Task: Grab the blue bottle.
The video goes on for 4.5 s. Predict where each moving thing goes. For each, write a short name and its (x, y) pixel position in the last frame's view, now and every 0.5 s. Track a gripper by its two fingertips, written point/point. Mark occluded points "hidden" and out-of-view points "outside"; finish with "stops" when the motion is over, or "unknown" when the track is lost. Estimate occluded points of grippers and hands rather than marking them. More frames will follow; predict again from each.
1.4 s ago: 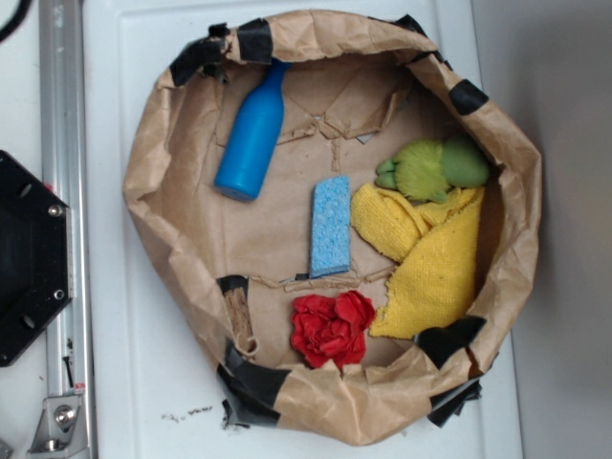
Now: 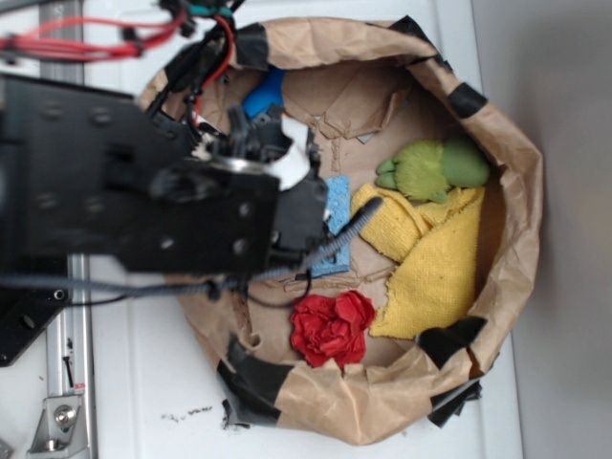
blue bottle: (253, 133) (256, 129) (258, 129) (255, 131) (254, 131) (255, 130) (256, 128) (256, 125) (257, 120) (267, 133)
black robot gripper: (208, 158)/(279, 208) (215, 130)/(288, 162) (215, 121)/(290, 150) (235, 106)/(326, 139) (251, 120)/(333, 164) (224, 119)/(299, 159) (220, 116)/(290, 153) (216, 113)/(283, 148) (225, 117)/(281, 146) (239, 120)/(274, 157)

